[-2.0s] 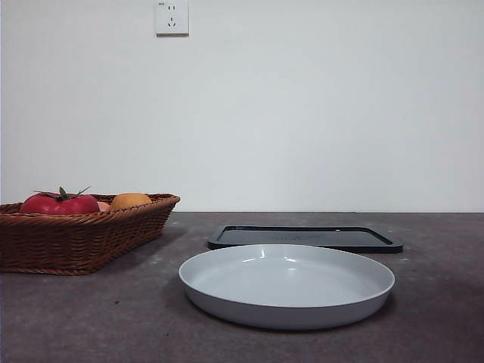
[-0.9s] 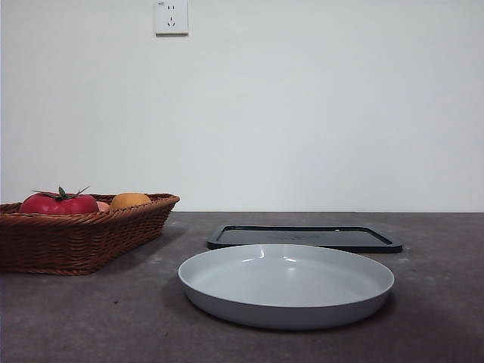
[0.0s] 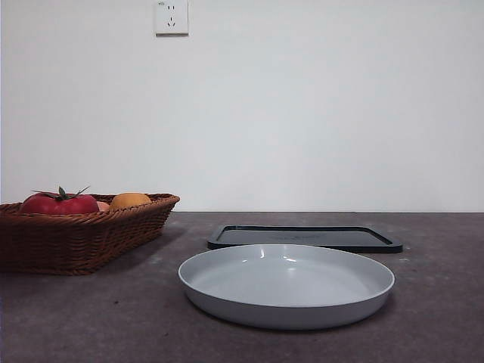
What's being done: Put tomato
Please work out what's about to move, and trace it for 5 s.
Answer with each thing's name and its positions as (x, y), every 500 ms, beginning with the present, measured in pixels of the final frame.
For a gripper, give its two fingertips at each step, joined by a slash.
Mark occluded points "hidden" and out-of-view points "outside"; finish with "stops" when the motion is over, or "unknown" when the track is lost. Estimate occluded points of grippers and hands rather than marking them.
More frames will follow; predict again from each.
red tomato: (60, 222) (60, 222) (60, 222) (60, 222) (60, 222) (60, 222) (60, 222) (60, 222) (58, 222) (64, 204) (113, 118)
left gripper: outside outside outside outside outside (27, 163)/(88, 152) (38, 187)/(97, 180) (38, 208)/(98, 205) (38, 217)/(94, 219) (45, 201)/(98, 204) (88, 112)/(144, 109)

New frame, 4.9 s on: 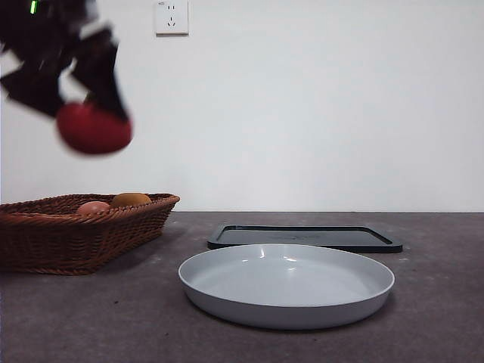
red tomato: (94, 126) (187, 90) (254, 154) (276, 233) (283, 247) (283, 251) (283, 251) (287, 251) (281, 250) (287, 250) (294, 249)
left gripper: (70, 119)/(126, 119) (158, 90)/(218, 72) (225, 148)/(289, 141) (248, 219)/(313, 227) (251, 238)/(316, 250) (239, 206)/(296, 209) (180, 111)/(231, 91) (104, 30)/(145, 0) outside outside outside
right gripper: outside outside outside outside outside outside outside outside (398, 18)/(437, 61) (309, 90)/(361, 131) (259, 168)/(318, 194)

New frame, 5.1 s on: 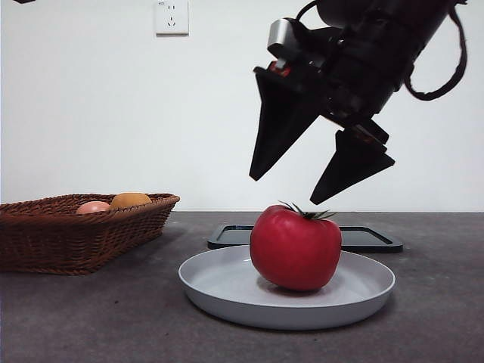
red tomato: (295, 249) (281, 252) (277, 237) (263, 176) (299, 180) (298, 206) (298, 215) stops
right gripper: (253, 178)/(313, 202) (249, 222)/(316, 225) (241, 242)/(312, 240) (234, 179)/(296, 177) (276, 185)/(323, 182) (274, 213)/(321, 212) (284, 156)/(335, 161) outside outside outside outside

